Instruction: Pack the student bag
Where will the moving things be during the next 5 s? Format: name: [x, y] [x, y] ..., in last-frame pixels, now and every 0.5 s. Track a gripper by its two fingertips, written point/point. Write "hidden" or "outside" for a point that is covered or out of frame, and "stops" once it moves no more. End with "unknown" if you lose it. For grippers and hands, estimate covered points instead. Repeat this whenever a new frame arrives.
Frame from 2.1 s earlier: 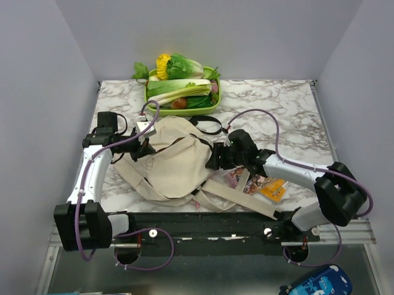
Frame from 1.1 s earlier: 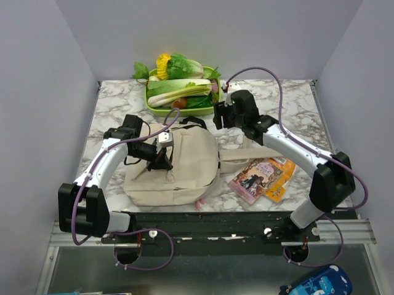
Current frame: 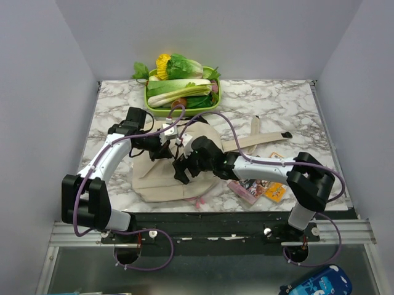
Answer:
beige backpack: [177, 162] [177, 161] [178, 161] [177, 162] [176, 164] [177, 163] [177, 163] [175, 163] [167, 159] [163, 160] [163, 159]
robot's left gripper: [173, 156]/[173, 156] [173, 155]/[173, 155] [174, 149]/[174, 149] [170, 131]/[170, 131] [167, 124]/[171, 126] [131, 121]/[145, 129] [129, 154]/[144, 161] [137, 157]/[137, 157] [138, 136]/[138, 136] [145, 131]/[145, 131] [142, 129]/[143, 130]
robot's right gripper: [175, 177]/[186, 163] [183, 170]/[183, 170] [181, 171]/[181, 171] [180, 172]/[180, 172] [177, 178]/[183, 170] [198, 123]/[214, 115] [203, 142]/[217, 135] [209, 142]/[210, 142] [205, 154]/[205, 154] [197, 165]/[211, 158] [206, 147]/[219, 143]

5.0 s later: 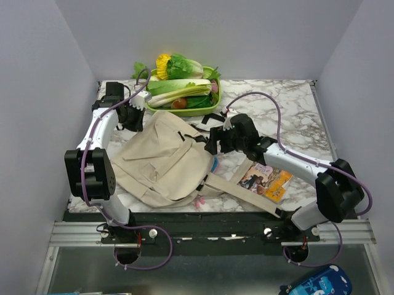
robot's left gripper: [142, 129]/[143, 130] [136, 129]/[148, 136] [172, 133]/[181, 142] [178, 142]/[182, 146] [179, 143]/[179, 143] [178, 141]/[178, 141] [178, 141]/[178, 141] [178, 142]/[178, 142] [178, 142]/[178, 142] [178, 142]/[178, 142] [187, 131]/[190, 137]
robot's right gripper: [206, 147]/[219, 143] [202, 141]/[211, 139] [203, 139]/[208, 138] [207, 141]/[207, 141] [213, 146]/[213, 146] [208, 145]/[219, 142] [206, 142]/[212, 140] [209, 138]/[209, 138] [212, 139]/[212, 139] [222, 153]/[222, 153] [221, 152]/[221, 152]

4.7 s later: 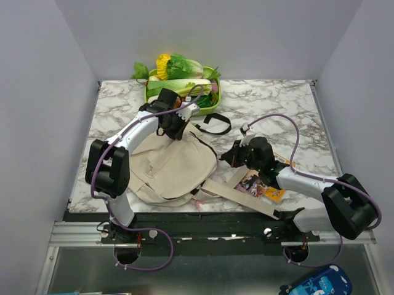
beige backpack: [168, 160] [169, 161] [170, 160] [172, 160] [174, 160] [176, 158] [179, 159] [182, 159] [184, 159] stops
robot's left gripper: [180, 137]/[181, 138] [195, 139]/[198, 146] [209, 137]/[206, 153] [211, 142]/[208, 150] [209, 148]/[209, 148] [209, 130]/[209, 130] [212, 126]/[212, 126] [214, 130]/[214, 130] [215, 128]/[215, 128] [214, 124]/[214, 124] [213, 123]/[213, 123]
robot's right gripper: [222, 155]/[222, 155] [220, 151]/[220, 151] [220, 150]/[220, 150] [221, 149]/[221, 149] [222, 149]/[222, 149] [223, 149]/[223, 149] [215, 155]/[215, 155] [201, 165]/[201, 165] [190, 177]/[190, 177] [182, 176]/[182, 176] [180, 179]/[180, 179]

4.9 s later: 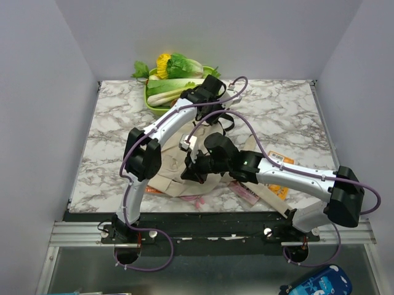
beige backpack: [186, 157] [184, 159] [182, 160] [180, 161] [180, 161] [180, 161] [180, 161] [179, 162] [179, 163] [179, 161] [171, 153]
robot's left gripper: [215, 121]/[215, 121] [214, 116]/[214, 116] [202, 123]/[207, 129] [199, 134]/[206, 144] [206, 145]/[213, 157] [207, 154]/[213, 166] [209, 146]/[210, 148] [204, 150]/[204, 150] [199, 160]/[203, 166] [202, 164]/[202, 164] [172, 119]/[172, 119]
robot's right gripper: [181, 177]/[181, 177] [174, 183]/[175, 181] [189, 175]/[197, 159] [215, 175]/[226, 168] [213, 172]/[221, 166] [212, 171]/[220, 166] [213, 174]/[219, 170] [213, 180]/[218, 176] [213, 180]/[217, 177] [214, 180]/[217, 178] [196, 163]/[199, 161]

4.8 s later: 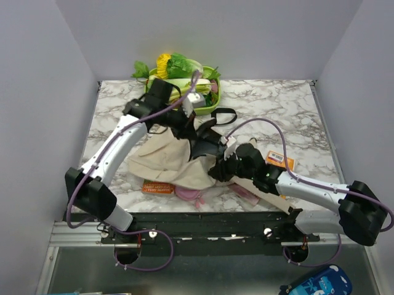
beige backpack: [176, 154] [162, 153] [150, 152] [149, 153] [148, 154] [148, 156] [150, 158] [150, 159] [143, 159] stops
pink pencil case: [198, 178] [198, 178] [198, 178] [195, 177] [193, 176] [190, 176] [189, 176] [188, 176] [184, 172] [189, 174] [192, 175]
robot's left gripper: [197, 137]/[197, 137] [157, 130]/[157, 130] [137, 135]/[137, 135] [125, 123]/[125, 123] [137, 135]/[137, 135] [143, 141]/[143, 141] [153, 152]/[153, 152] [155, 154]/[155, 154] [163, 162]/[163, 162] [164, 162]/[164, 162] [166, 163]/[166, 163]
robot's right gripper: [208, 172]/[211, 170] [177, 162]/[179, 160] [186, 163]/[199, 152] [203, 167]/[218, 159] [208, 170]/[223, 167] [194, 166]/[206, 166] [191, 164]/[203, 165] [189, 167]/[199, 168] [185, 160]/[193, 162] [184, 162]/[192, 162] [201, 166]/[213, 165]

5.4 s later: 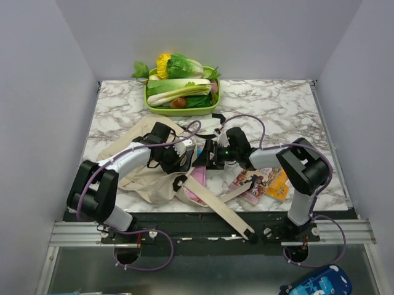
beige backpack: [148, 159] [151, 159] [152, 159] [152, 159] [153, 159] [156, 160] [155, 157] [157, 160] [154, 163] [151, 167] [150, 168]
pink pencil case: [195, 175] [195, 174] [195, 174] [197, 174] [202, 174] [225, 146] [199, 145] [192, 166] [185, 163] [178, 158] [177, 160]
robot's left gripper: [179, 172]/[179, 172] [181, 171]/[181, 171] [181, 170]/[181, 170] [182, 169]/[182, 169] [178, 161]/[178, 161] [169, 153]/[169, 153] [167, 141]/[167, 141] [166, 145]/[166, 145] [165, 145]/[165, 145] [164, 175]/[164, 175] [164, 177]/[164, 177]
robot's right gripper: [193, 165]/[202, 168] [195, 159]/[201, 165] [194, 163]/[202, 164] [194, 170]/[201, 170] [204, 171]/[208, 171] [228, 144]/[233, 143] [201, 143]/[205, 142] [194, 163]/[198, 162] [193, 171]/[196, 171] [167, 142]/[175, 142] [189, 153]/[204, 150]

